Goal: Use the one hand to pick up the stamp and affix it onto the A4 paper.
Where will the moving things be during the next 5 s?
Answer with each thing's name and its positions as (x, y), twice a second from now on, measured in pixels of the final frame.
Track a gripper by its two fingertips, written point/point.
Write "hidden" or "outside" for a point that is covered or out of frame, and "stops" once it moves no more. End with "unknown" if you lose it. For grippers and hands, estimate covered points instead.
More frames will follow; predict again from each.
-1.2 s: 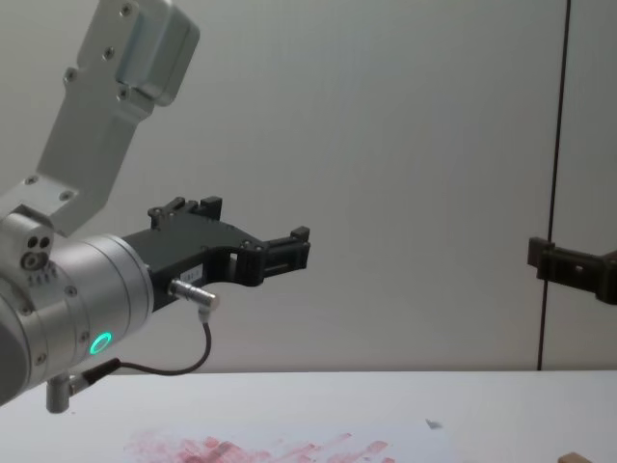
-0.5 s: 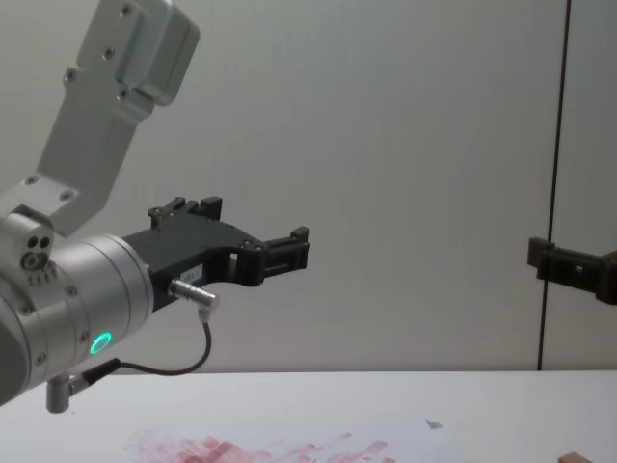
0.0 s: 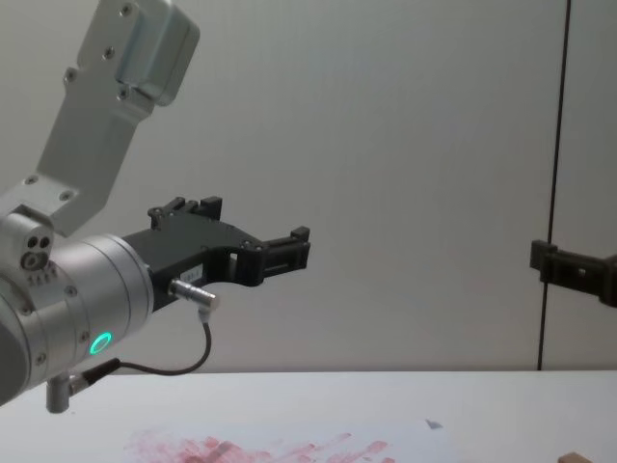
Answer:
wooden stamp: (577, 461) (577, 461) (577, 461) (577, 461) (575, 461) (573, 461) (572, 459) (518, 413) (413, 394) (339, 448) hidden
right gripper: (538, 255)/(615, 231) (554, 324)/(615, 300) (570, 393)/(615, 369) (586, 461)/(615, 439) (582, 461)/(608, 449) (578, 461)/(599, 459) (567, 461)/(590, 455) (507, 411)/(532, 400) (400, 388)/(425, 376) (332, 449)/(356, 446) (318, 461)/(340, 461)

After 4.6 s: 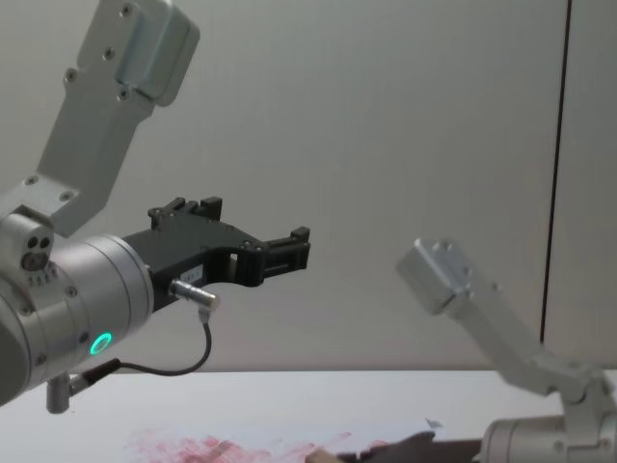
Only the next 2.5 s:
wooden stamp: (327, 461) hidden (360, 434) (478, 428) (576, 429) (583, 454)
right gripper: (321, 461)/(344, 461) (317, 461)/(339, 461) (348, 431)/(373, 420) (466, 423)/(493, 412) (562, 424)/(590, 414) (572, 457)/(598, 446)

